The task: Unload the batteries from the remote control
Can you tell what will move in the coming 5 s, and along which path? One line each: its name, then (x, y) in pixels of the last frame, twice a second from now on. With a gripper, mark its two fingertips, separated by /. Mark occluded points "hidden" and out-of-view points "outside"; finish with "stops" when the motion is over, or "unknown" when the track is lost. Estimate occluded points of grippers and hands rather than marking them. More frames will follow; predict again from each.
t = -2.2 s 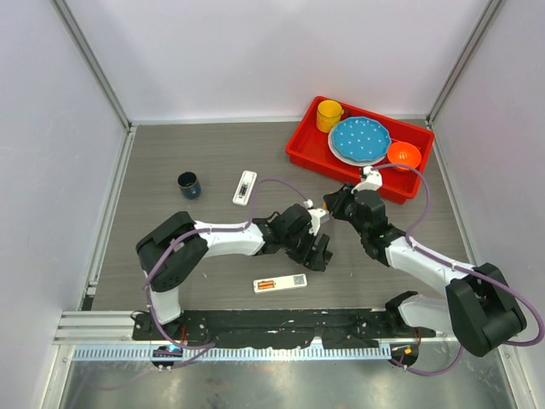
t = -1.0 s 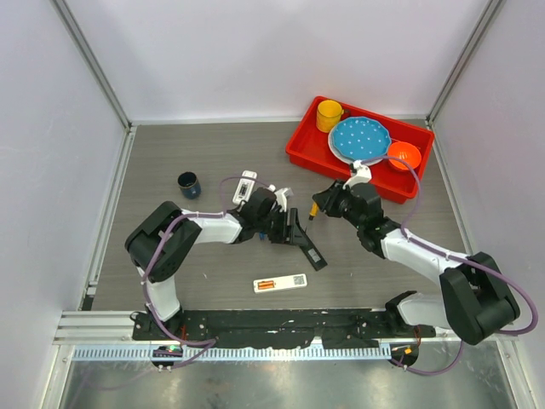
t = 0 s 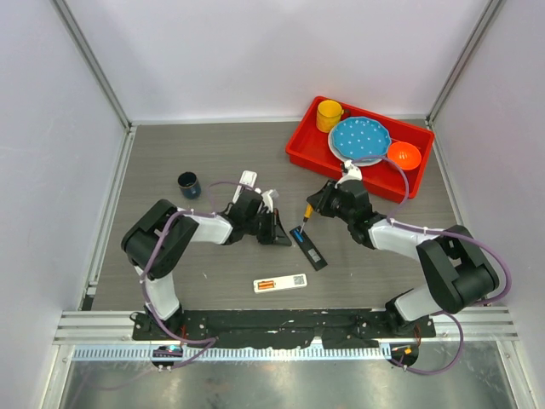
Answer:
blue battery: (298, 236) (298, 236) (298, 236) (297, 236) (294, 236) hidden (278, 241) (278, 241) (278, 241) (278, 241) hidden
robot's left gripper: (290, 243)/(291, 243) (293, 240)/(294, 240) (295, 241)/(295, 241) (295, 241)/(295, 241) (295, 242)/(296, 242) (293, 244)/(294, 244) (285, 220)/(299, 223) (237, 221)/(265, 227) (229, 235)/(257, 240) (258, 252)/(280, 266) (281, 279)/(287, 285)

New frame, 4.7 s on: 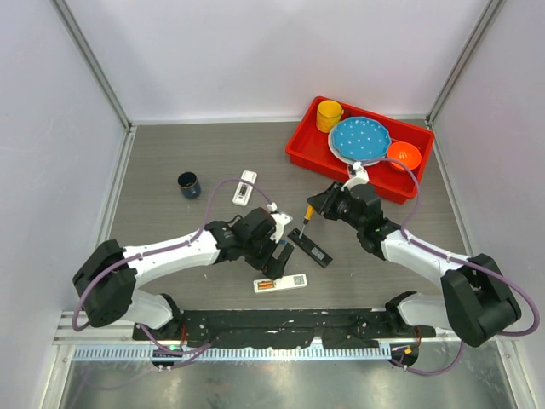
orange battery: (266, 283) (266, 283) (266, 282) (269, 278) (269, 278) (274, 273) (279, 268) (293, 273) stops
orange battery: (266, 287) (266, 287) (266, 286) (268, 282) (268, 281) (272, 275) (276, 268) (290, 270) stops
robot's left gripper: (261, 259)/(283, 275) (281, 292)/(282, 293) (266, 288)/(266, 288) (280, 273)/(280, 273) (268, 280)/(269, 280) (265, 290)/(265, 290) (270, 269)/(270, 269) (293, 261)/(294, 261) (275, 245)/(296, 254) (258, 268)/(280, 286) (259, 284)/(273, 296)

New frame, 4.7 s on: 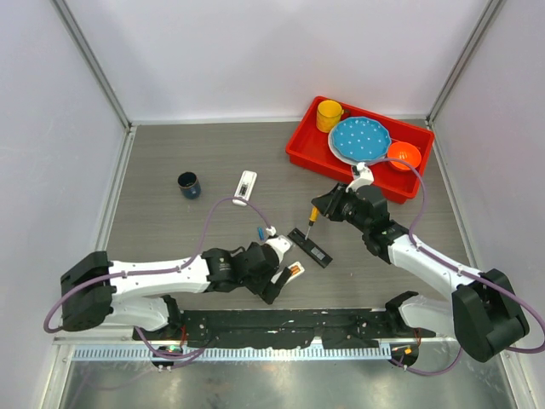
black remote control: (310, 248) (310, 248) (310, 248) (317, 239) stops
long white remote control: (280, 279) (280, 279) (294, 272) (307, 263) (299, 267) stops
orange-handled screwdriver: (312, 222) (312, 222) (313, 223) (315, 226) (318, 232) (318, 233) (318, 233) (318, 233) (314, 233) stops
orange battery: (293, 273) (293, 272) hidden (318, 252) (309, 257) (308, 257) (308, 257) (308, 257) (308, 257) (311, 259) (338, 272)
orange battery: (290, 270) (290, 269) hidden (316, 250) (306, 255) stops
robot's left gripper: (258, 275)/(279, 293) (262, 287)/(271, 295) (274, 279)/(282, 287) (290, 267)/(298, 275) (280, 273)/(288, 280) stops
robot's right gripper: (314, 201)/(317, 202) (315, 202)/(319, 203) (316, 202)/(319, 203) (317, 205)/(321, 206) (321, 213)/(325, 213) (322, 212)/(326, 213) (322, 213)/(326, 214) (321, 214)/(325, 215) (319, 214)/(322, 214) (312, 216)/(315, 216) (311, 222)/(314, 223)

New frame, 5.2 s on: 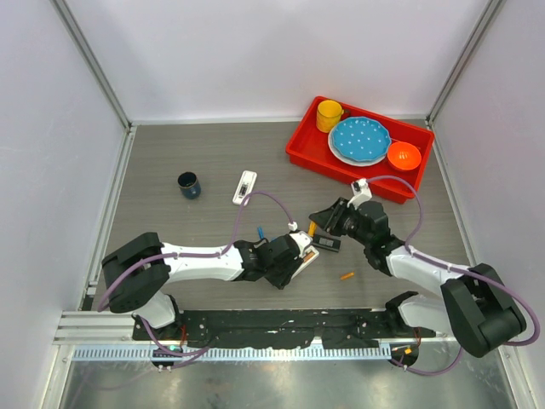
orange battery: (347, 276) (350, 282) (353, 288) stops
robot's right gripper: (311, 217)/(314, 218) (314, 217)/(317, 217) (315, 216)/(318, 216) (316, 216)/(319, 216) (320, 215)/(323, 215) (322, 211)/(326, 211) (315, 216)/(320, 216) (317, 213)/(322, 213) (316, 215)/(320, 215) stops

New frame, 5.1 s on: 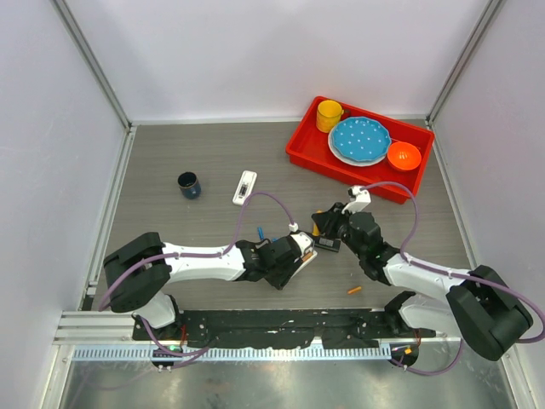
long white remote control: (297, 268) (297, 268) (297, 268) (297, 268) (297, 268) (291, 261) (272, 242) (253, 222) (236, 221) (220, 226) (204, 231)
orange-handled screwdriver: (315, 233) (316, 233) (313, 232) (306, 234) (304, 235) (306, 234) (313, 230) (319, 226) stops
orange battery: (305, 257) (305, 257) (305, 257) hidden (268, 308) stops
robot's left gripper: (278, 273)/(286, 280) (277, 274)/(285, 281) (277, 274)/(285, 282) (278, 274)/(286, 281) (278, 274)/(286, 281) (277, 274)/(286, 281) (272, 258)/(281, 265) (244, 234)/(254, 237) (212, 241)/(223, 240) (200, 247)/(210, 244) (192, 248)/(218, 242)
robot's right gripper: (313, 216)/(317, 217) (315, 217)/(319, 218) (314, 217)/(318, 218) (301, 224)/(304, 224) (300, 225)/(304, 226) (302, 222)/(305, 222) (319, 206)/(322, 207) (323, 204)/(326, 205) stops

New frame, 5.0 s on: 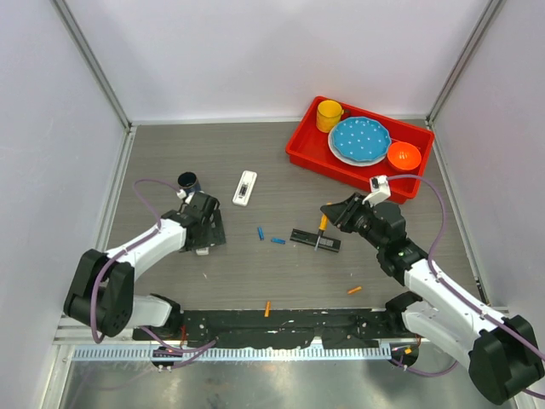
short white remote control: (244, 187) (244, 187) (244, 187) (244, 187) (244, 187) (249, 189) (254, 190) (255, 191) (253, 192) stops
orange-handled screwdriver: (322, 227) (322, 226) (323, 226) (324, 225) (325, 222) (326, 218) (327, 216) (328, 217) stops
robot's left gripper: (192, 247)/(219, 241) (196, 239)/(223, 233) (213, 216)/(240, 214) (229, 191)/(255, 193) (235, 191)/(251, 193) (242, 193)/(246, 194) (237, 195)/(259, 197) (247, 182)/(269, 182) (248, 186)/(270, 187) (243, 201)/(259, 203) (244, 200)/(257, 203)
robot's right gripper: (323, 208)/(327, 209) (321, 210)/(325, 211) (321, 210)/(324, 211) (326, 203)/(330, 205) (327, 199)/(331, 201) (326, 194)/(329, 196) (328, 193)/(332, 194) (330, 195)/(334, 197) stops

